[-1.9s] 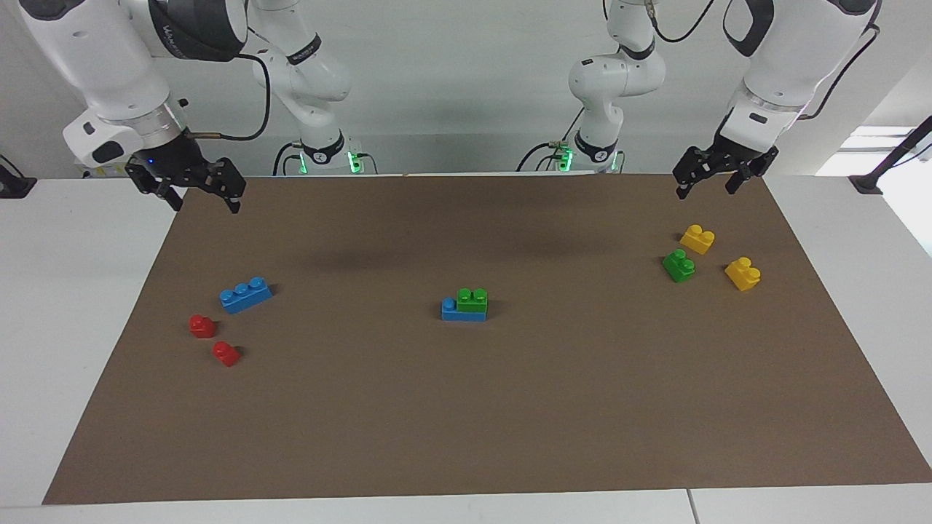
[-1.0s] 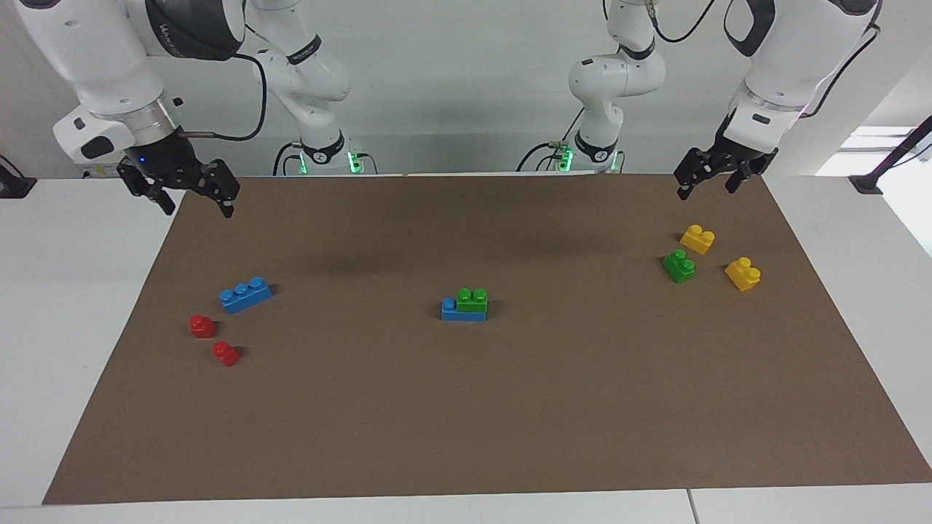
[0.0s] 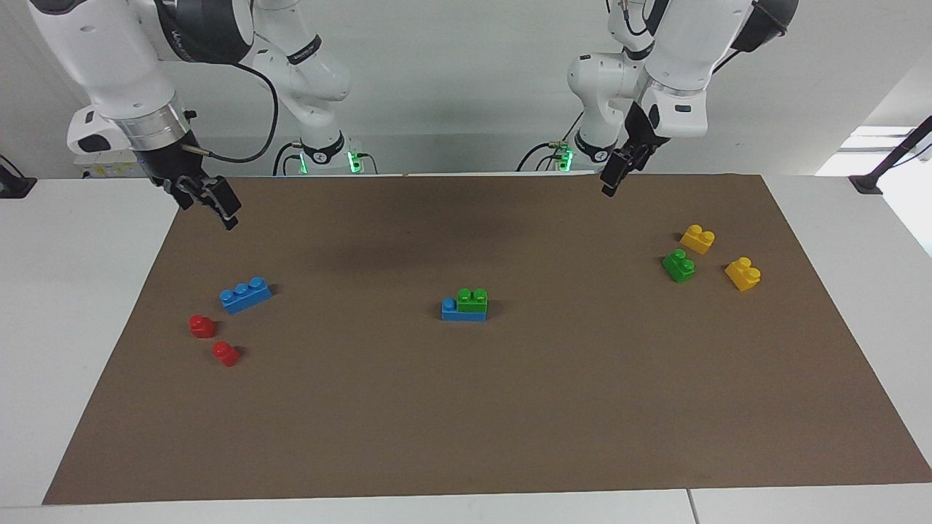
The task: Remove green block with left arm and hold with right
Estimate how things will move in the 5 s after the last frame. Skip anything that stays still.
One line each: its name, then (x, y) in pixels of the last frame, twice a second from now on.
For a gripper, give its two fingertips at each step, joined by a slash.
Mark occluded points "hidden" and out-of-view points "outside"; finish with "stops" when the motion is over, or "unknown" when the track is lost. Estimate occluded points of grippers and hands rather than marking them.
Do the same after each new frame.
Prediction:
robot's left gripper: (610, 193)/(636, 169) (575, 194)/(589, 165) (547, 204)/(546, 174) (525, 227)/(522, 195) (503, 253)/(497, 219) (492, 275)/(485, 240) (481, 300)/(473, 266) (483, 312)/(474, 278) (482, 316)/(472, 283) stops
robot's right gripper: (190, 207)/(231, 225) (210, 199)/(236, 229) (252, 196)/(257, 232) (294, 199)/(295, 237) (329, 221)/(329, 259) (366, 250)/(363, 289) (402, 269)/(400, 306) (412, 270)/(411, 307) (426, 274)/(425, 309) (441, 288)/(440, 322) (449, 293)/(449, 325)

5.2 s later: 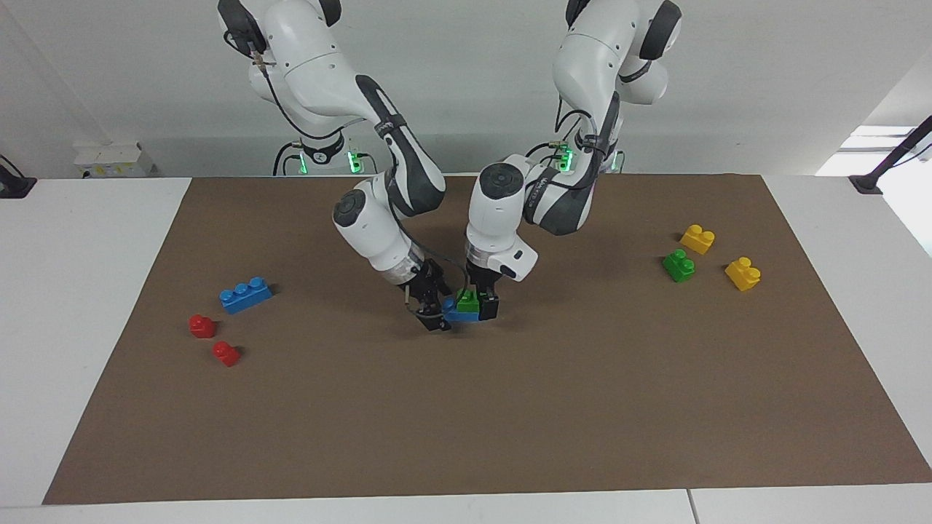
green block: (472, 300) (472, 300) (470, 303) (472, 303) (472, 303) (474, 299) (497, 278) (548, 280) (609, 287) (652, 287) (679, 288)
long blue block: (465, 310) (465, 310) (465, 314) (467, 314) (467, 314) (467, 315) (466, 316) (418, 320) (327, 323) (284, 326) (274, 332)
robot's left gripper: (483, 320)/(474, 286) (483, 319)/(474, 286) (483, 319)/(474, 286) (483, 319)/(473, 286) (481, 316)/(477, 300) (482, 313)/(478, 301) (507, 289)/(503, 276) (556, 295)/(556, 282) (620, 301)/(622, 288) (659, 302)/(663, 290) (685, 302)/(691, 292)
robot's right gripper: (449, 296)/(448, 328) (449, 302)/(448, 331) (451, 314)/(450, 326) (454, 313)/(454, 324) (453, 313)/(453, 325) (453, 315)/(453, 326) (452, 316)/(452, 327) (428, 323)/(427, 336) (307, 326)/(306, 340) (271, 329)/(270, 342) (263, 335)/(262, 348)

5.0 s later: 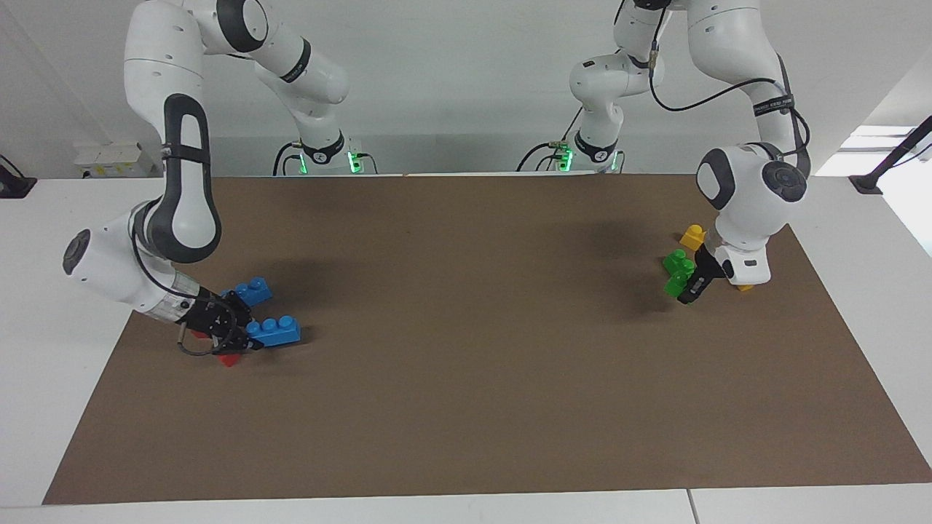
green block: (679, 287) (683, 297) (685, 305) stops
robot's left gripper: (684, 301)/(690, 291) (688, 312)/(694, 302) (690, 320)/(696, 311) (691, 322)/(696, 313) (688, 330)/(700, 310) (692, 329)/(707, 305) (705, 313)/(725, 290) (710, 280)/(750, 265) (695, 237)/(737, 226) (685, 219)/(729, 209) (683, 212)/(728, 206)
robot's right gripper: (262, 334)/(261, 347) (266, 338)/(265, 351) (267, 337)/(265, 352) (258, 323)/(253, 357) (250, 302)/(249, 336) (255, 272)/(282, 293) (251, 229)/(296, 238) (259, 209)/(312, 206) (226, 198)/(281, 196) (221, 198)/(276, 196) (215, 197)/(271, 196)

